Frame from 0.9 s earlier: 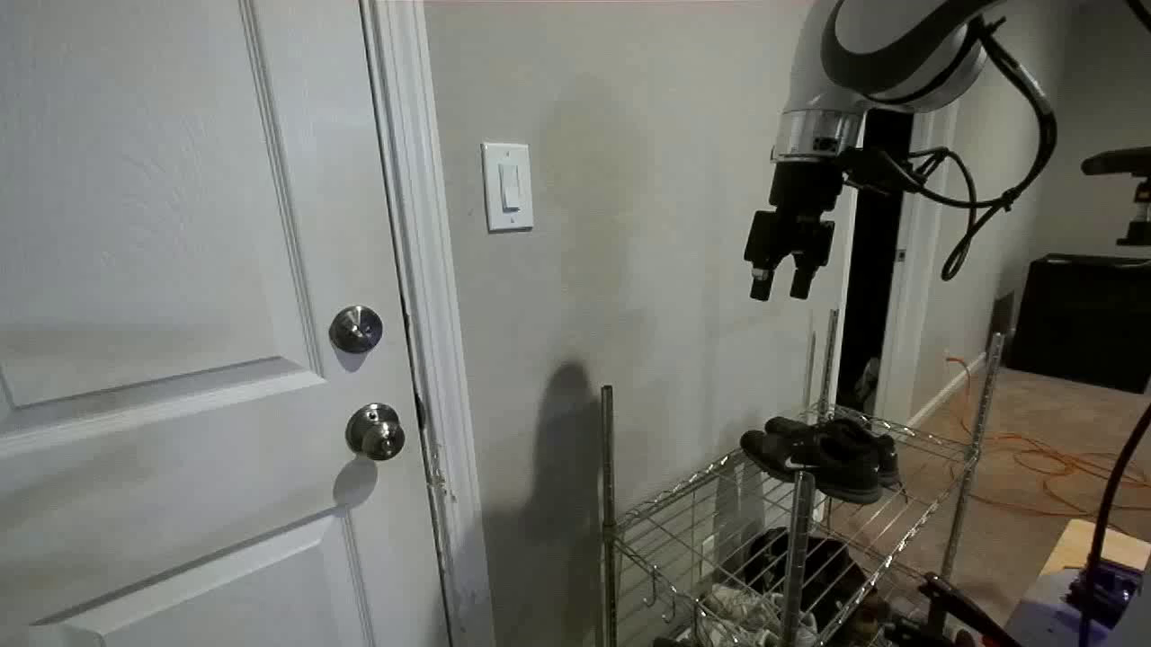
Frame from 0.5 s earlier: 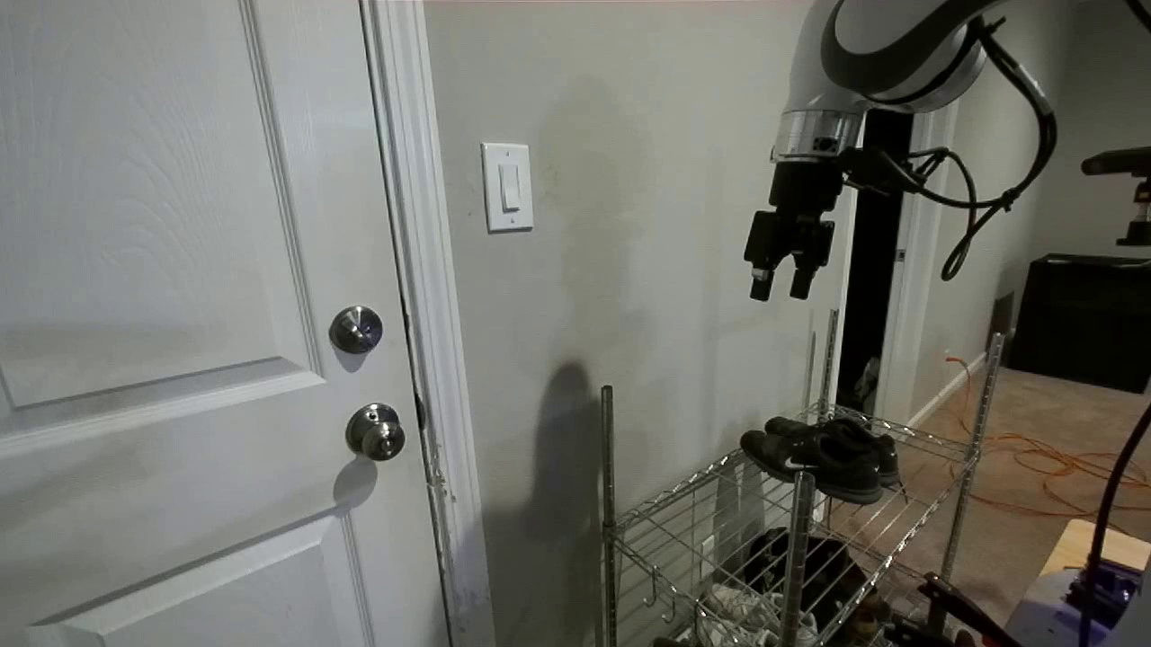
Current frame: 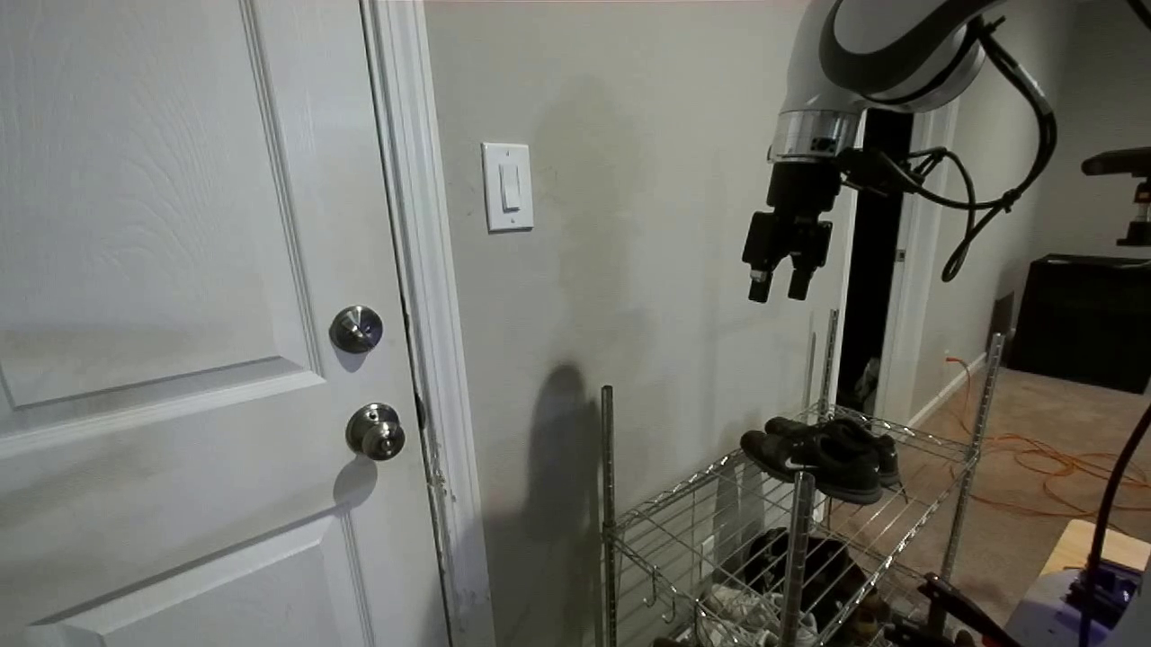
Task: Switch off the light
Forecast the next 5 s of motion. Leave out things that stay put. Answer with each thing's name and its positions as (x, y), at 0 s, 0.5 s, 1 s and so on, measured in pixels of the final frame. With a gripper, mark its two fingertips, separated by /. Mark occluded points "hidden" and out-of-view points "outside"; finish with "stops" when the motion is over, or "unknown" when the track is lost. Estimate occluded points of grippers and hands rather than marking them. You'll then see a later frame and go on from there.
gripper: (796, 299)/(759, 302) (759, 300)/(728, 310) (691, 248)/(662, 266) (657, 221)/(624, 235) (657, 221)/(624, 235) (624, 229)/(603, 238) (585, 224)/(581, 226) (552, 209)/(552, 209) (535, 207)/(534, 207) (525, 202)/(524, 202) (517, 206)/(517, 206)

